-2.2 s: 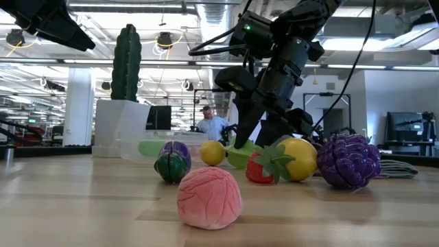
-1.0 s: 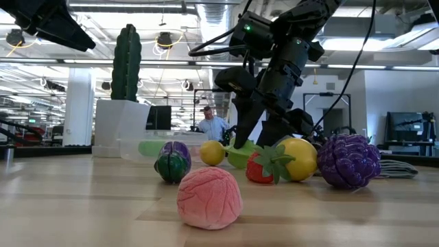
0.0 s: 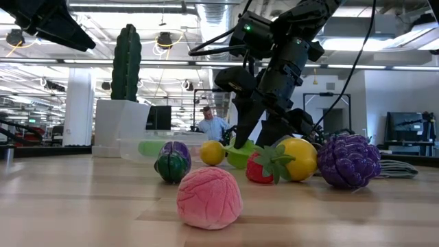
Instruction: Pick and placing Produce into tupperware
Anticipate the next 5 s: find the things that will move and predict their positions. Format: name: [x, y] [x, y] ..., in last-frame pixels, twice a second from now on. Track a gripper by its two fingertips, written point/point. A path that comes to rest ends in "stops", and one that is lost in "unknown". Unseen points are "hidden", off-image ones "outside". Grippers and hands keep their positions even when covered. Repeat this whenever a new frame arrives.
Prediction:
green toy starfruit: [243, 153] [243, 153] [244, 152] [232, 118] [217, 75] [207, 55] [192, 72] [170, 92] [159, 112] [154, 144] [154, 146]
robot's right gripper: [238, 149]/[254, 158] [238, 147]/[254, 157] [239, 145]/[255, 155] [234, 114]/[248, 127] [214, 46]/[223, 63] [206, 41]/[213, 59] [193, 61]/[201, 77] [162, 85]/[171, 103] [159, 93]/[169, 112] [163, 90]/[171, 106] [215, 75]/[221, 86]

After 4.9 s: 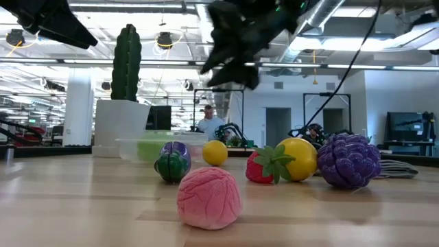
small yellow toy lemon: [215, 153] [214, 153] [214, 153] [214, 153] [214, 153] [214, 153] [214, 153] [226, 153] [246, 153] [265, 154] [276, 154]
robot's left gripper: [89, 47]/[96, 45] [88, 51]/[98, 43] [82, 61]/[91, 48] [79, 64]/[89, 48] [80, 63]/[89, 48] [82, 60]/[92, 46] stops
robot's right gripper: [201, 72]/[208, 85] [292, 106]/[292, 111] [288, 109]/[287, 115] [256, 115]/[254, 131] [232, 116]/[226, 122] [224, 111]/[215, 114] [218, 134]/[209, 133] [217, 142]/[208, 140] [238, 151]/[227, 150] [248, 153]/[240, 155] [260, 149]/[252, 155]

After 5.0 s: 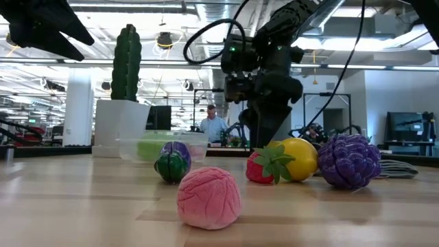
robot's right gripper: [260, 149]/[252, 155] [271, 142]/[268, 153] [270, 146]/[266, 154] [279, 156]/[273, 162] [275, 158]/[271, 161] stops

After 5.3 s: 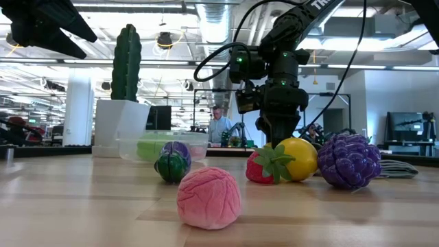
small yellow toy lemon: [276, 154] [260, 135] [244, 115] [209, 74] [187, 52] [180, 57] [180, 73] [177, 90] [166, 114] [168, 122] [168, 121]
robot's right gripper: [275, 158]/[272, 161] [276, 152]/[272, 160] [243, 113]/[239, 127] [204, 65]/[201, 81] [179, 42]/[178, 58] [171, 47]/[173, 60] [172, 69]/[176, 79] [170, 82]/[175, 92] [156, 115]/[164, 126] [162, 120]/[171, 129] [159, 115]/[167, 127]

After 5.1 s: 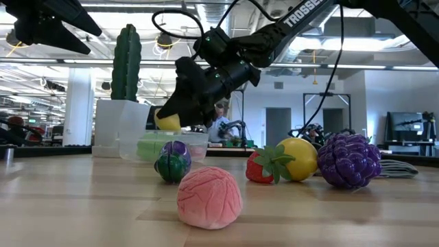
small yellow toy lemon: [168, 121] [184, 145] [187, 147] stops
robot's left gripper: [90, 52]/[100, 36] [90, 52]/[100, 36] [91, 52]/[100, 35] [57, 75]/[51, 58] [24, 82]/outside outside outside outside outside outside outside
robot's right gripper: [159, 114]/[166, 126] [159, 113]/[168, 128] [163, 86]/[169, 104] [230, 70]/[227, 91] [317, 72]/[300, 97] [310, 85]/[298, 100] [304, 85]/[292, 100] [299, 84]/[288, 99] [296, 83]/[286, 99] [292, 82]/[282, 98] [293, 82]/[282, 98]

